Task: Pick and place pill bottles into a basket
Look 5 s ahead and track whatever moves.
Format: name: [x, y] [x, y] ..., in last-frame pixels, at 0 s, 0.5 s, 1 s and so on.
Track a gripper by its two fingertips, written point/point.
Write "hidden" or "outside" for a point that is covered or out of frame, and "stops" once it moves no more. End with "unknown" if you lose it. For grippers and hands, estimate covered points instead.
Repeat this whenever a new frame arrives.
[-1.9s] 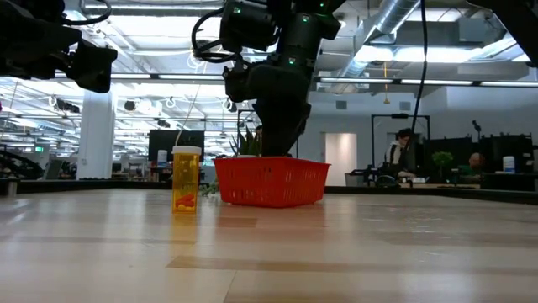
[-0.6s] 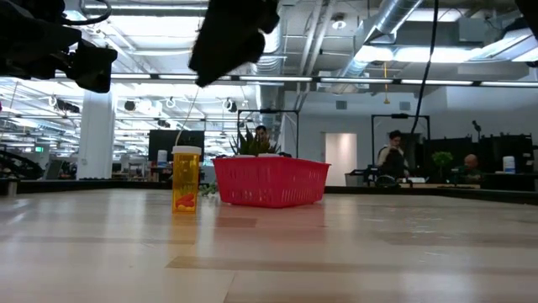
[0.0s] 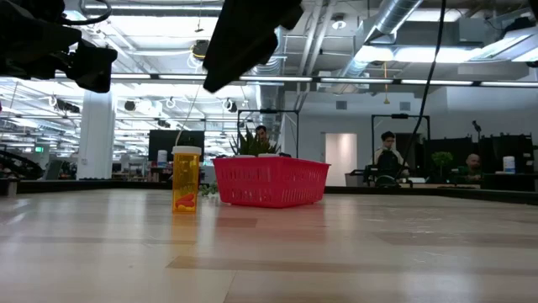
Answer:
robot's right gripper: [213, 70]/[210, 89] outside/[257, 15] outside outside outside outside/[442, 6] [458, 25]/[432, 43] [447, 58]/[428, 69] [432, 84]/[419, 97] [431, 81]/[419, 94] [446, 77]/[429, 86]

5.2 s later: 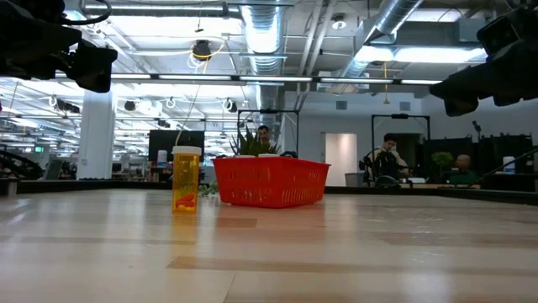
orange pill bottle: [186, 179] [186, 179] [186, 179] [186, 179] [186, 179] [186, 179] [186, 179] [194, 174] [249, 123] [267, 117] [286, 112]
robot's left gripper: [114, 54]/[81, 37] [114, 54]/[81, 36] [135, 98]/[121, 82] [150, 110]/[136, 97] [170, 150]/[153, 145] [195, 177]/[180, 179] [203, 169]/[190, 169] [208, 164]/[203, 164] [261, 114]/[258, 112] [282, 112]/[283, 112] [292, 105]/[293, 102]

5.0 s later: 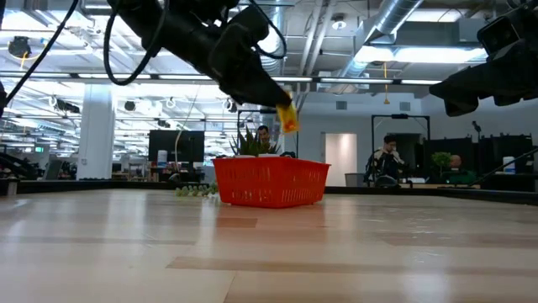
orange pill bottle: [286, 112] [291, 136] [298, 153] hidden hidden hidden hidden hidden hidden hidden hidden
robot's left gripper: [292, 105]/[293, 102] [298, 134]/[300, 133] [304, 147]/[306, 148] [303, 149]/[306, 148] [302, 148]/[307, 147] [301, 147]/[306, 148] [275, 106]/[274, 104] [151, 109]/[130, 87] [38, 108]/outside outside outside

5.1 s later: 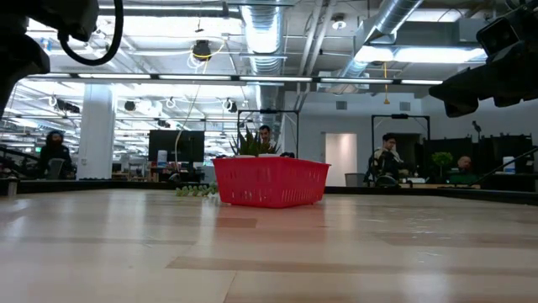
blue pill bottle: hidden hidden hidden [14, 177] [108, 154] [225, 126] [268, 135] [260, 166] [248, 176] [242, 178] [242, 178]
robot's left gripper: outside outside outside outside [175, 114]/[173, 115] [270, 92]/[274, 94] [283, 131]/[284, 132] [279, 166]/[281, 166] [258, 169]/[258, 169] [264, 167]/[265, 167] [265, 157]/[266, 158]

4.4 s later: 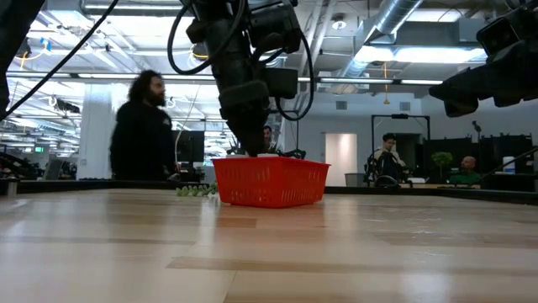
robot's left gripper: [264, 167]/[265, 167] [264, 164]/[265, 165] [266, 127]/[266, 126] [271, 45]/[268, 33] [216, 9]/outside [168, 10]/outside [146, 19]/outside [126, 22]/[98, 2] [125, 41]/[95, 24] [123, 42]/[90, 30] [123, 63]/[89, 51]

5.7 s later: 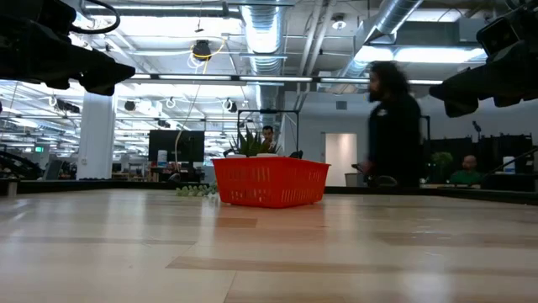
robot's right gripper: [448, 84]/[430, 92] [447, 84]/[429, 92] [450, 44]/[432, 54] [442, 61]/[426, 71] [437, 65]/[423, 72] stops

